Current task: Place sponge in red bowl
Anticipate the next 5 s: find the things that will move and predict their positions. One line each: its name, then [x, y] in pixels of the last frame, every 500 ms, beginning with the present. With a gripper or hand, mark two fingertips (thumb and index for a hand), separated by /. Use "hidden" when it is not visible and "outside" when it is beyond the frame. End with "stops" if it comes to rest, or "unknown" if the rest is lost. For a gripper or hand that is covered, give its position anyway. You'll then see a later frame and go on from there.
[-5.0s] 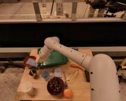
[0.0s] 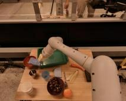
blue sponge: [34, 62] [34, 62] [33, 61] [33, 61] [33, 61] [33, 61] [32, 61] [32, 61] stops
human hand: [67, 8]/[66, 9] [66, 9]/[65, 10] [65, 10]/[63, 11] [64, 11]/[62, 12] [63, 11]/[61, 12] [61, 12]/[60, 13] [60, 13]/[58, 14] [59, 14]/[57, 14] [58, 14]/[56, 15] [57, 15]/[54, 16] [55, 16]/[53, 17]
robot's right gripper: [41, 60]/[40, 60] [36, 58]/[35, 58] [36, 57]/[35, 57] [36, 55]/[35, 55] [38, 55]/[32, 55] [37, 54]/[34, 54] [38, 54]/[33, 54] stops

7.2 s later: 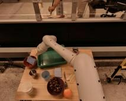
human hand: [51, 12]/[49, 12] [52, 13]/[50, 13] [53, 15]/[49, 16] [54, 16]/[51, 16] [52, 16]/[49, 16] [52, 16]/[49, 16] [54, 15]/[52, 15] [57, 14]/[55, 14] outside outside outside

